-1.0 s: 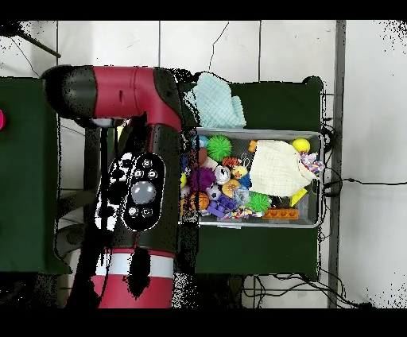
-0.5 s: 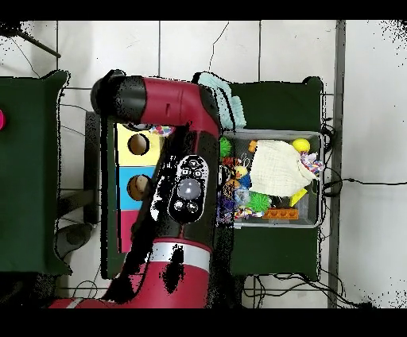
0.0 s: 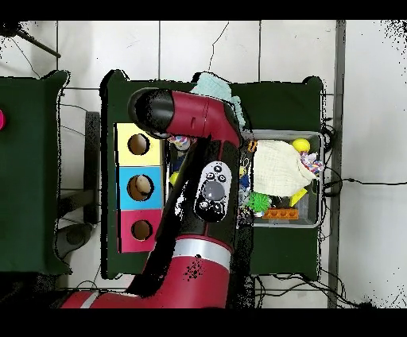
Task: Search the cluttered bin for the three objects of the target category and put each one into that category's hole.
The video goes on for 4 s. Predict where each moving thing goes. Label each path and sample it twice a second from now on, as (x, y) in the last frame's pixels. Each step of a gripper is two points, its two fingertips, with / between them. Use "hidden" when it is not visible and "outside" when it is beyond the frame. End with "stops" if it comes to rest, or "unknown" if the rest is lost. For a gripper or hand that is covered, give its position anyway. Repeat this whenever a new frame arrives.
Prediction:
multicoloured patterned ball: (181, 138) (160, 138) hidden (123, 147) (131, 149) (135, 155) (137, 159) stops
gripper: (180, 115)/(180, 115) (157, 120)/(157, 120) (133, 129)/(133, 129) (132, 127)/(132, 127) (141, 126)/(141, 126) (144, 133)/(144, 133) (146, 138)/(146, 138) stops

